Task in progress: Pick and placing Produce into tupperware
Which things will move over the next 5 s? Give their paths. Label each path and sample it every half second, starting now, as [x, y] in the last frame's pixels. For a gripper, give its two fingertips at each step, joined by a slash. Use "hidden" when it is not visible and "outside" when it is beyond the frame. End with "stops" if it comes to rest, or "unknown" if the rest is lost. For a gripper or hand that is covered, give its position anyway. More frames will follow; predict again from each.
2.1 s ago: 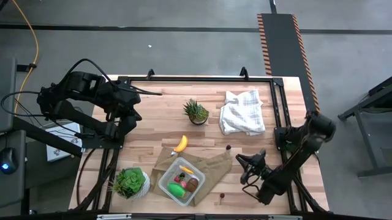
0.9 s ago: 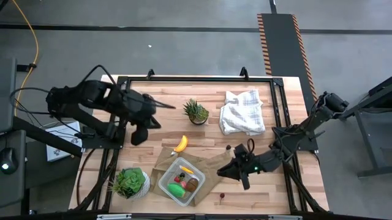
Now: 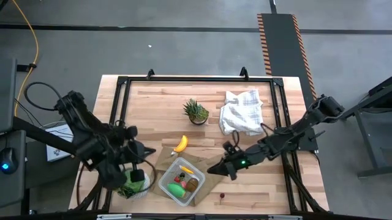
small blueberry: [208, 170] [196, 182] hidden hidden hidden [183, 171] stops
robot's left gripper: [156, 149]/[156, 149] [164, 161]/[164, 161] [164, 162]/[164, 162] [164, 161]/[164, 161] [164, 161]/[164, 161] [164, 161]/[164, 161] [162, 160]/[162, 160] [160, 159]/[160, 159] [159, 158]/[159, 158] stops
robot's right gripper: [208, 171]/[208, 171] [195, 182]/[195, 182] [192, 182]/[193, 181] [198, 178]/[199, 177] [198, 180]/[199, 178] [197, 181]/[198, 177] [202, 149]/[204, 146] [235, 126]/[239, 124] [238, 128]/[243, 127] [238, 114]/[243, 113] [246, 120]/[250, 120]

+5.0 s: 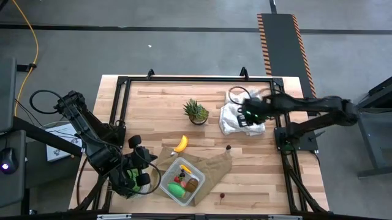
robot's left gripper: [157, 157]/[157, 157] [160, 149]/[160, 149] [163, 145]/[163, 145] [167, 141]/[167, 141] stops
robot's right gripper: [246, 121]/[250, 120] [237, 133]/[238, 132] [243, 144]/[244, 140] [241, 147]/[241, 143] [237, 148]/[237, 143] [233, 150]/[232, 142] [231, 152]/[230, 144] [231, 148]/[230, 140] [233, 151]/[231, 143] [230, 152]/[228, 144] [230, 152]/[228, 145]

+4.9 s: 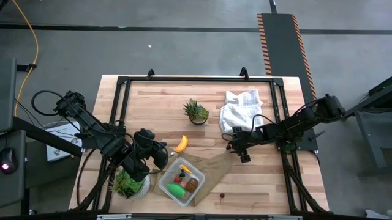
dark blackberry: [228, 147] [228, 148] [225, 148] [221, 146] [216, 145] [210, 147] [203, 150] [198, 153] [191, 162] [184, 171] [181, 176]
robot's left gripper: [166, 144]/[166, 144] [166, 144]/[166, 144] [166, 144]/[166, 144] [166, 144]/[166, 144] [166, 144]/[166, 144] [166, 143]/[166, 143] [157, 142]/[157, 142] [148, 142]/[148, 142] [143, 144]/[143, 144] stops
robot's right gripper: [230, 152]/[228, 145] [228, 151]/[227, 147] [228, 151]/[227, 148] [218, 145]/[218, 142] [215, 147]/[214, 145] [212, 147]/[211, 145] [204, 153]/[203, 150] [199, 157]/[198, 154] [183, 171]/[183, 168] [187, 177]/[188, 174] [191, 178]/[192, 175]

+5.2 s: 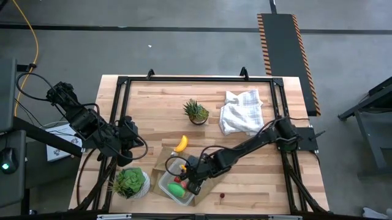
robot's left gripper: [143, 145]/[143, 145] [144, 144]/[144, 144] [144, 144]/[144, 144] [143, 144]/[143, 144] [144, 143]/[144, 143] [148, 137]/[148, 137] [154, 136]/[154, 136] [160, 143]/[160, 143] [161, 147]/[161, 147] stops
robot's right gripper: [191, 179]/[193, 176] [190, 180]/[192, 177] [187, 179]/[190, 175] [199, 159]/[202, 154] [215, 155]/[218, 152] [227, 176]/[229, 172] [236, 185]/[237, 180] [237, 192]/[237, 187] [231, 198]/[231, 192] [227, 198]/[226, 190] [226, 201]/[225, 192]

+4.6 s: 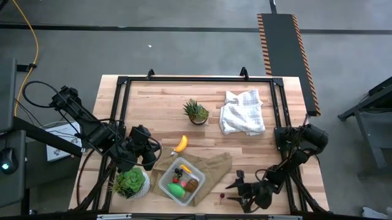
dark red cherry: [222, 196] [222, 196] [222, 196] [222, 196] [222, 196] [222, 196] [221, 200] [216, 194] [203, 185] [183, 176] [170, 165]
robot's left gripper: [161, 147]/[161, 147] [161, 147]/[161, 147] [161, 148]/[161, 148] [161, 148]/[161, 148] [160, 148]/[160, 148] [160, 148]/[160, 148] [160, 148]/[160, 148] [160, 148]/[160, 148] [159, 147]/[159, 147] [153, 153]/[153, 153] [138, 137]/[138, 137]
robot's right gripper: [227, 198]/[226, 190] [226, 201]/[224, 192] [223, 200]/[222, 192] [222, 200]/[220, 192] [222, 201]/[220, 193] [222, 199]/[221, 195] [221, 201]/[220, 197] [217, 203]/[216, 200] [206, 186]/[204, 184] [178, 179]/[177, 176] [169, 169]/[169, 165]

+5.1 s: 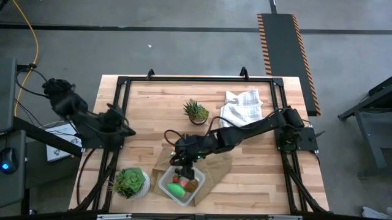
dark red cherry: [172, 162] [178, 156] [176, 149] [173, 147] [171, 145] [169, 145] stops
robot's left gripper: [136, 134]/[136, 134] [136, 135]/[136, 135] [148, 147]/[148, 148] [152, 146]/[152, 150] [157, 147]/[156, 153] [160, 146]/[160, 152] [162, 147]/[162, 154] [162, 147]/[162, 154] [162, 149]/[162, 151] stops
robot's right gripper: [171, 165]/[171, 162] [177, 158]/[178, 154] [174, 151]/[176, 148] [171, 147]/[173, 144] [169, 146]/[171, 143] [168, 146]/[170, 143] [168, 147]/[169, 144] [167, 147]/[169, 144] [167, 147]/[168, 144] [167, 148]/[168, 144] [165, 150]/[169, 143]

